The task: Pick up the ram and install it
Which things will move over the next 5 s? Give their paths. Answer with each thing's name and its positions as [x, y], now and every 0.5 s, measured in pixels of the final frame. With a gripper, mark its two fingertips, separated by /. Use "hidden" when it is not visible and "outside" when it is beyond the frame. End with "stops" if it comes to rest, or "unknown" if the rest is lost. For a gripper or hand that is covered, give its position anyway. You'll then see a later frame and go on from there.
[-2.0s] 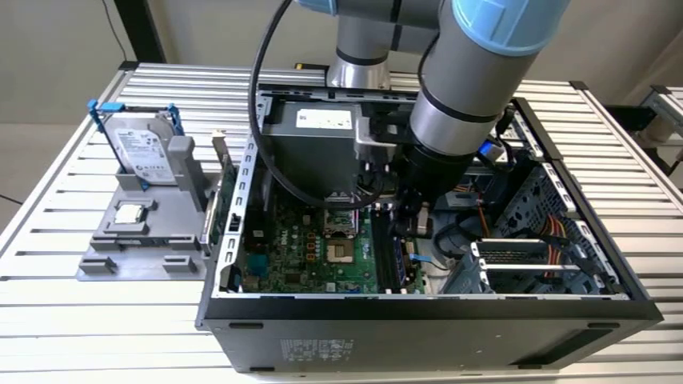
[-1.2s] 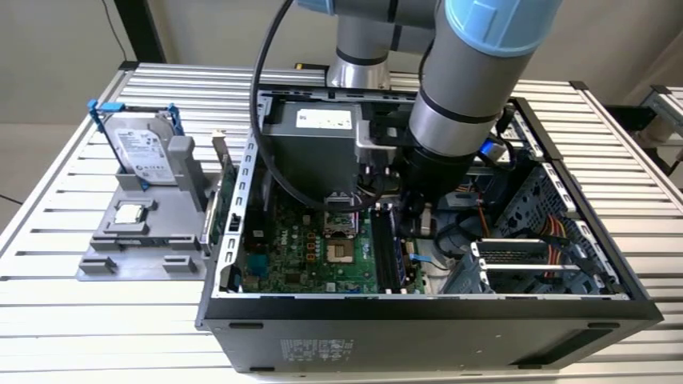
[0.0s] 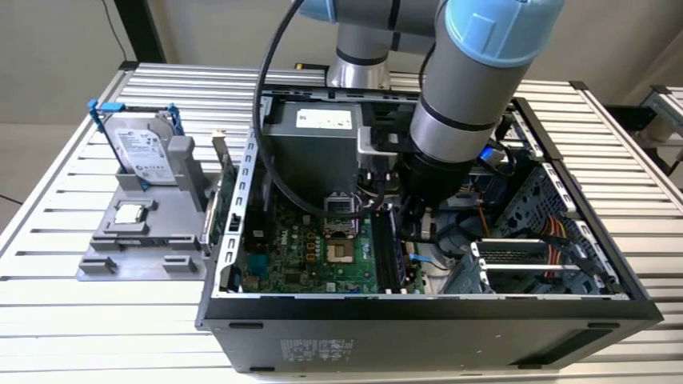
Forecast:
gripper: [402, 235]/[402, 235] [401, 239]/[401, 239] [400, 241]/[400, 241] [400, 242]/[400, 242] [399, 244]/[399, 244] [401, 238]/[401, 238] [405, 230]/[405, 230] [407, 222]/[407, 222] [410, 213]/[410, 213] stops

